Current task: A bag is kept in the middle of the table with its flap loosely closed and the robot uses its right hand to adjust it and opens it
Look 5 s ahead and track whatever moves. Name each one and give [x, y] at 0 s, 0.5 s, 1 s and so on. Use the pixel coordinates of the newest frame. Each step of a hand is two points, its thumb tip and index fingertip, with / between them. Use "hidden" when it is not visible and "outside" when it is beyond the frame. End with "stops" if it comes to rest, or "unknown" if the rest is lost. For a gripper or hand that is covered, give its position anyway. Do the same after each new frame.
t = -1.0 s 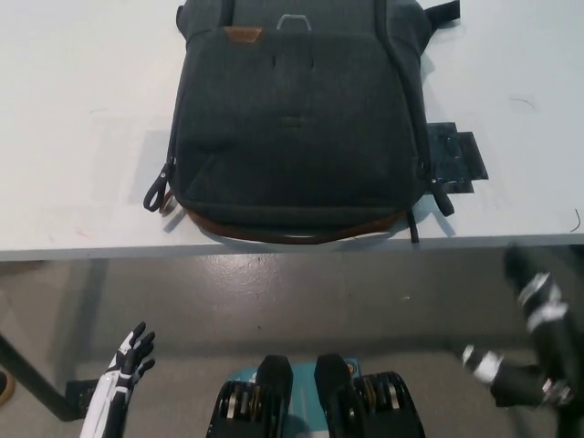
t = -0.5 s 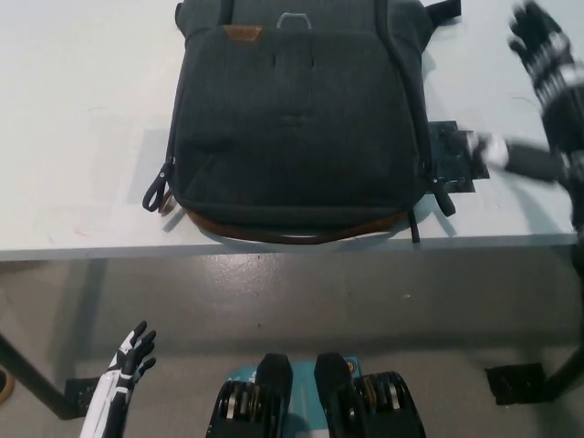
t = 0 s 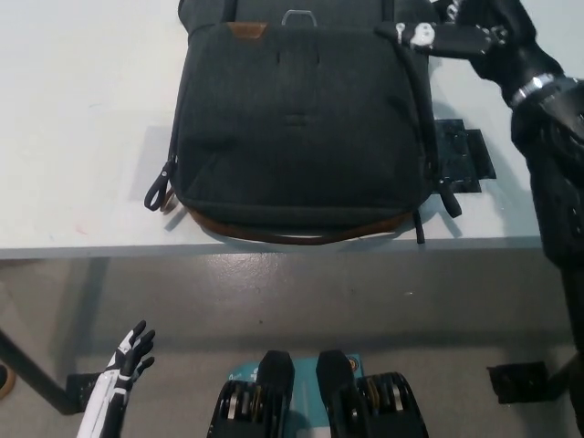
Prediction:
dark grey backpack with flap: [300, 117] [300, 117] [300, 117] [300, 117] [300, 117] [300, 117] [302, 134] [300, 166] [296, 168] [298, 160] [297, 170]
left hand: [152, 360]/[143, 321] [154, 360]/[146, 322] [155, 355]/[147, 318] [157, 348]/[150, 310] [160, 345]/[155, 308] [162, 344]/[158, 307] [163, 330]/[160, 294] [164, 301]/[162, 267] [167, 277]/[169, 244] [170, 265]/[175, 230] [172, 270]/[176, 234]
right hand: [376, 29]/[427, 0] [328, 68]/[367, 0] [352, 96]/[352, 7] [365, 99]/[354, 22] [384, 72]/[372, 26] [399, 74]/[368, 38] [427, 133]/[389, 83] [441, 279]/[411, 201] [407, 427]/[392, 335] [426, 420]/[430, 335] [413, 407]/[442, 325]

